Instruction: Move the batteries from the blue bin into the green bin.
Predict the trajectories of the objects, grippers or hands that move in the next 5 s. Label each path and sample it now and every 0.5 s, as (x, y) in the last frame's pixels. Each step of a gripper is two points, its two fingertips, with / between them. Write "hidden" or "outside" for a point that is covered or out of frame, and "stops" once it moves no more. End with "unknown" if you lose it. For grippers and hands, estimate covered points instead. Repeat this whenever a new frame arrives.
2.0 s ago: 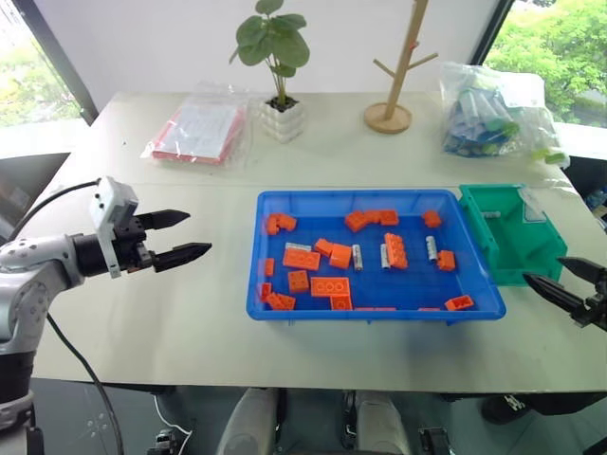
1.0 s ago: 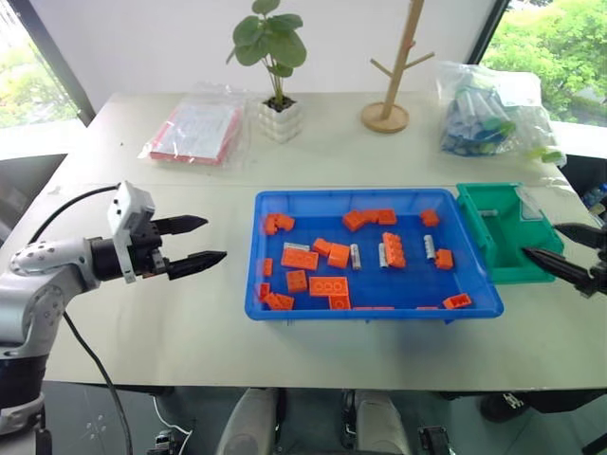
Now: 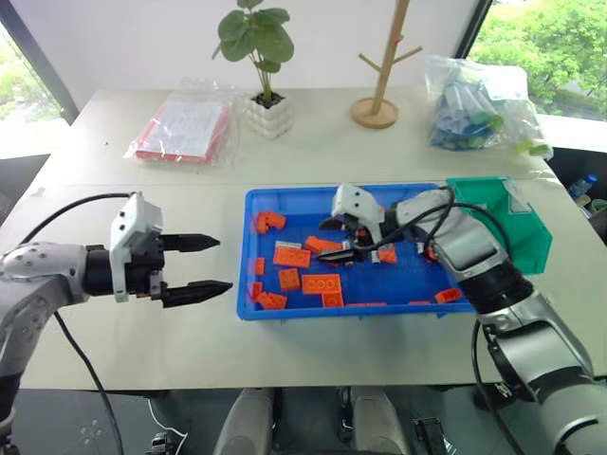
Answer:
gray battery: (288, 246) (286, 246) (285, 246) (284, 246) (283, 247) (283, 247) (282, 248) (283, 243) (329, 217) (475, 193) hidden
gray battery: (348, 254) hidden hidden hidden hidden hidden (364, 255) stops
long orange brick: (292, 257) (290, 257) (289, 258) (287, 259) (281, 270) (284, 286) stops
square orange brick: (289, 280) (287, 280) (289, 277) (288, 274) (285, 288) (288, 302) stops
long orange brick: (322, 284) (320, 284) (321, 285) (322, 284) (319, 279) (330, 282) (332, 285) stops
left gripper: (221, 243)/(233, 284) (224, 233)/(235, 277) (226, 230)/(237, 273) (227, 224)/(240, 266) (226, 220)/(238, 263) (226, 218)/(239, 260) (226, 217)/(237, 259) (226, 215)/(239, 258) (233, 216)/(244, 259) (245, 216)/(256, 260) (248, 213)/(258, 256)
right gripper: (318, 227)/(316, 258) (299, 242)/(298, 274) (301, 248)/(301, 280) (298, 249)/(298, 280) (297, 259)/(294, 280) (298, 264)/(297, 287) (290, 226)/(284, 257) (289, 229)/(282, 249) (331, 213)/(325, 221) (472, 194)/(461, 203) (441, 207)/(425, 225)

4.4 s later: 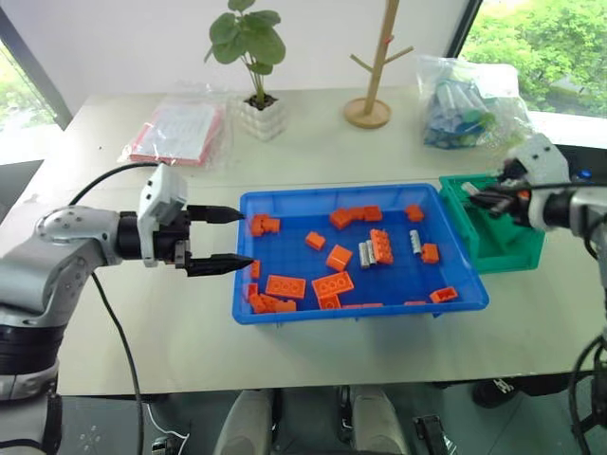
gray battery: (475, 193) hidden hidden hidden hidden hidden hidden hidden hidden (481, 231) (483, 231)
gray battery: (364, 255) (366, 255) (368, 256) (370, 256) (368, 255) (369, 256) (368, 256) (368, 256) (362, 255) (349, 254) (351, 255)
long orange brick: (381, 246) (384, 247) (386, 247) (388, 248) (386, 247) (387, 247) (385, 247) (385, 247) (386, 233) (368, 200) (299, 231)
left gripper: (245, 217)/(255, 261) (248, 214)/(258, 257) (251, 210)/(260, 254) (251, 211)/(261, 255) (252, 208)/(263, 252) (249, 211)/(261, 255) (259, 209)/(268, 254) (266, 209)/(272, 255) (267, 208)/(273, 255) (268, 205)/(277, 251) (267, 204)/(275, 249)
right gripper: (478, 191)/(469, 198) (447, 204)/(432, 220) (416, 217)/(396, 242) (397, 230)/(374, 254) (392, 225)/(385, 263) (390, 218)/(382, 255) (397, 239)/(375, 252) (388, 238)/(374, 243) (387, 225)/(376, 230) (369, 193)/(358, 199) (298, 222)/(288, 227)

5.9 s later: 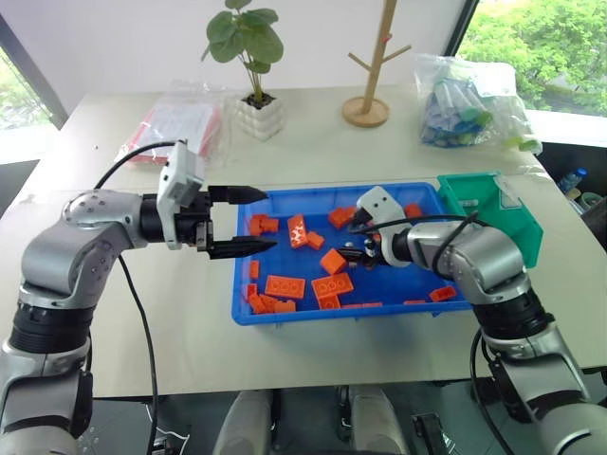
gray battery: (351, 255) (350, 254) (402, 226) (481, 207) (481, 243) hidden hidden (490, 247) (491, 248) hidden hidden
gray battery: (373, 251) hidden hidden (376, 255) (374, 254) (386, 248) (429, 210) (468, 196) (487, 208) hidden hidden
right gripper: (347, 246)/(336, 252) (350, 248)/(340, 254) (403, 222)/(395, 227) (479, 189)/(470, 194) (438, 215)/(428, 218) (382, 238)/(371, 242) (425, 205)/(416, 209) (464, 191)/(456, 195) (457, 207)/(448, 211) (417, 227)/(408, 232) (402, 231)/(393, 234)

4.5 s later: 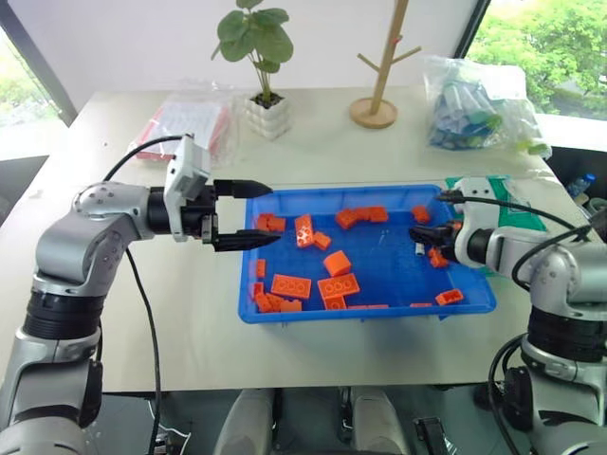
gray battery: (419, 244) hidden hidden hidden hidden hidden (402, 233) (388, 225) (383, 224) stops
small orange brick: (437, 257) hidden hidden (432, 258) hidden hidden (432, 281) stops
left gripper: (274, 191)/(282, 237) (272, 188)/(282, 234) (274, 187)/(284, 233) (278, 187)/(287, 232) (281, 187)/(291, 233) (281, 190)/(291, 235) (280, 188)/(290, 233) (281, 186)/(291, 231) stops
right gripper: (417, 227)/(408, 232) (402, 231)/(393, 234) (397, 235)/(388, 238) (394, 230)/(386, 234) (397, 228)/(389, 233) (396, 227)/(387, 235) (399, 228)/(391, 234) (427, 200)/(419, 204) (407, 205)/(399, 211) (384, 218)/(377, 227) (375, 212)/(366, 221)

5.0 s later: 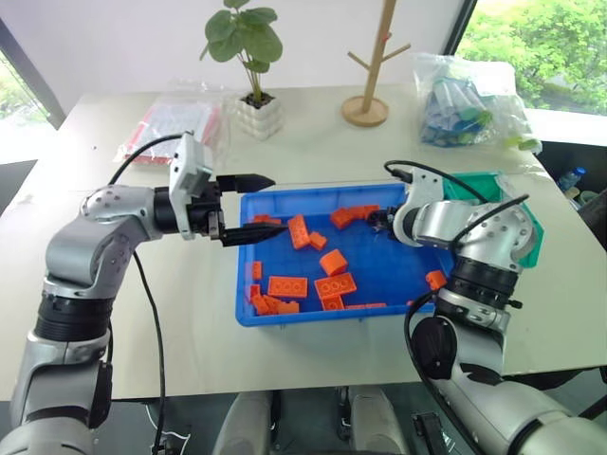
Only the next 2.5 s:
gray battery: (379, 224) hidden hidden (492, 185) (489, 222) (488, 236)
left gripper: (276, 182)/(288, 227) (276, 182)/(287, 227) (277, 184)/(287, 228) (277, 185)/(287, 228) (258, 192)/(267, 235) (243, 195)/(249, 237)
right gripper: (375, 212)/(366, 221) (381, 211)/(375, 223) (440, 190)/(433, 198) (489, 187)/(482, 193) (529, 204)/(509, 216) (553, 217)/(530, 235)

